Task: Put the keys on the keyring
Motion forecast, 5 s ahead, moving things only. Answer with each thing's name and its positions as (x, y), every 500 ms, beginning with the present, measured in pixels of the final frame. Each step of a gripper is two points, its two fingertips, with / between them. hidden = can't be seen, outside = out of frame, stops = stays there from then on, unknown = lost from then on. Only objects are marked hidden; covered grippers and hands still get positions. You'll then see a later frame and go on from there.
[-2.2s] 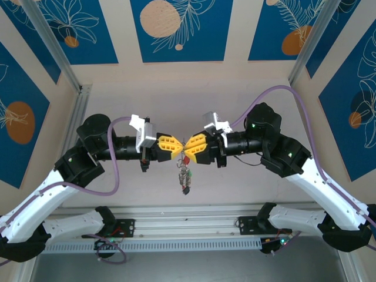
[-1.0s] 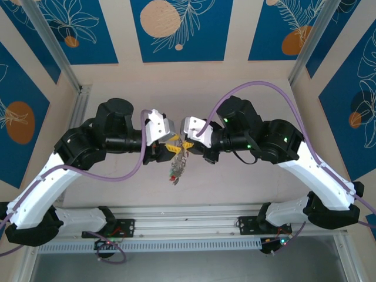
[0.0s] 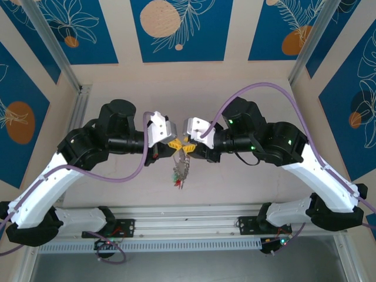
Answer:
robot's left gripper: (180, 147)/(180, 147) (181, 147)/(181, 147) (183, 146)/(183, 146) (184, 145)/(184, 146) (185, 143)/(185, 143) (185, 144)/(185, 145) (185, 146)/(185, 147) (185, 146)/(185, 147) (176, 130)/(178, 139) (180, 138)/(182, 144) (182, 145)/(182, 145)
robot's right gripper: (188, 142)/(189, 135) (192, 147)/(194, 140) (190, 147)/(191, 143) (191, 144)/(191, 143) (194, 146)/(196, 139) (193, 144)/(196, 135) (190, 140)/(190, 137) stops

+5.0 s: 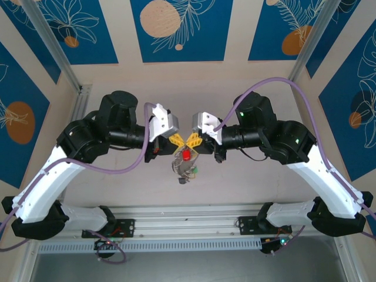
robot's left gripper: (182, 145)/(182, 145) (182, 146)/(182, 146) (184, 146)/(184, 147) (185, 143)/(185, 144) (185, 143)/(185, 143) (185, 141)/(185, 141) (185, 142)/(185, 142) (185, 140)/(186, 142) (183, 128)/(184, 138) (183, 138)/(184, 142) (183, 142)/(183, 142)
robot's right gripper: (190, 138)/(190, 138) (194, 141)/(196, 133) (193, 141)/(195, 134) (193, 139)/(194, 138) (192, 142)/(193, 138) (197, 143)/(197, 136) (192, 140)/(193, 133) (192, 135)/(192, 135) (190, 132)/(190, 132) (189, 136)/(189, 136) (189, 137)/(189, 137)

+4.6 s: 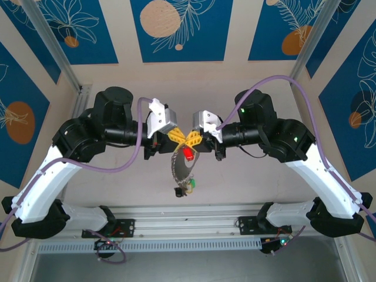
metal keyring plate with rings and keys: (184, 165) (184, 159) (185, 157) (185, 156) (186, 155) (185, 155) (184, 155) (185, 156) (185, 157) (185, 160) (186, 161)
robot's right gripper: (188, 137)/(188, 137) (189, 136)/(189, 136) (192, 143)/(195, 128) (194, 143)/(196, 135) (195, 141)/(195, 141) (196, 141)/(196, 141) (191, 139)/(191, 139) (195, 145)/(197, 135) (195, 138)/(198, 127) (193, 137)/(196, 124) (192, 136)/(193, 125)

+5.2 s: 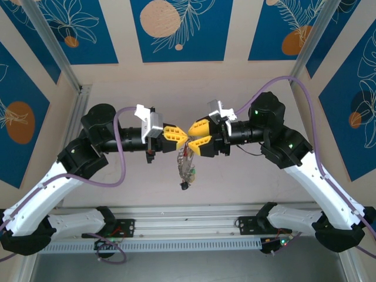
robot's left gripper: (186, 136)/(186, 137) (186, 136)/(186, 136) (176, 122)/(179, 132) (179, 130)/(182, 139) (179, 135)/(180, 140) (180, 141)/(180, 141) (185, 140)/(185, 140) (186, 139)/(186, 139) (178, 126)/(180, 136) (182, 135)/(183, 143) (182, 139)/(183, 142)
robot's right gripper: (189, 137)/(190, 127) (189, 134)/(189, 133) (189, 131)/(189, 131) (185, 136)/(185, 136) (186, 136)/(186, 136) (186, 140)/(188, 129) (192, 140)/(193, 131) (193, 136)/(193, 136) (195, 130)/(195, 130) (192, 133)/(192, 133) (192, 136)/(192, 136)

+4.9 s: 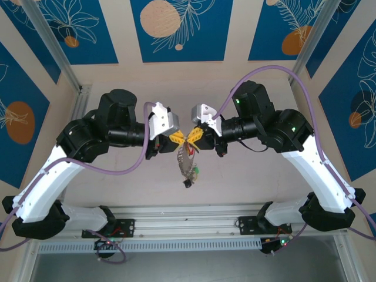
robot's right gripper: (191, 135)/(191, 135) (192, 137)/(192, 137) (192, 136)/(192, 136) (194, 137)/(194, 137) (193, 138)/(193, 138) (190, 140)/(190, 140) (192, 140)/(192, 140) (191, 139)/(191, 139) (190, 141)/(191, 136) (208, 136)/(211, 122) (186, 131)/(189, 119)

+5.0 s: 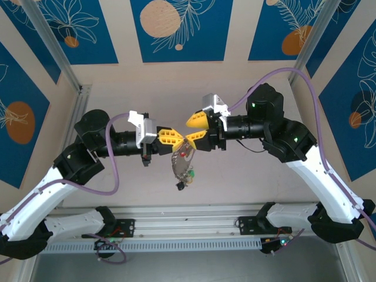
robot's left gripper: (182, 139)/(182, 139) (183, 139)/(183, 140) (183, 139)/(183, 139) (183, 139)/(183, 139) (184, 139)/(184, 139) (176, 123)/(179, 133) (177, 131)/(180, 139) (179, 137)/(181, 145) (182, 140)/(183, 145) (183, 144)/(183, 144) (183, 144)/(183, 144)
robot's right gripper: (186, 131)/(189, 119) (189, 131)/(191, 119) (185, 133)/(187, 123) (186, 136)/(187, 129) (188, 134)/(188, 134) (191, 135)/(191, 135) (191, 136)/(191, 136) (190, 137)/(190, 137) (189, 137)/(189, 137) (190, 138)/(190, 138) (188, 141)/(190, 133)

